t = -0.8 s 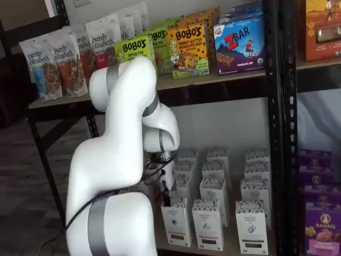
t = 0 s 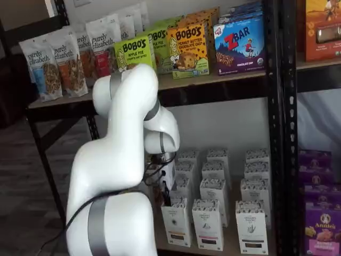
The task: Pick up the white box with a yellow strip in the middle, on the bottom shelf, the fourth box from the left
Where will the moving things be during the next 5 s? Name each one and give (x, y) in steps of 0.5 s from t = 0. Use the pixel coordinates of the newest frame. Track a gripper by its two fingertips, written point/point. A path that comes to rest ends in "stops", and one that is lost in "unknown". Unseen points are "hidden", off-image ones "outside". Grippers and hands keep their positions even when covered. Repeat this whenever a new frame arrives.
white box with yellow strip: (177, 222) (177, 222) (177, 222) (177, 222) (177, 222) (177, 222) (177, 222) (177, 221) (176, 222) (175, 225) (171, 230)
gripper: (168, 200)/(172, 186) (170, 203)/(175, 189) (173, 205)/(178, 191) (175, 209)/(179, 194) (175, 211)/(180, 197) (174, 212)/(178, 200) (174, 212)/(177, 200) (175, 210)/(178, 202) (174, 211)/(177, 202) (172, 213)/(175, 205) (168, 217)/(171, 208)

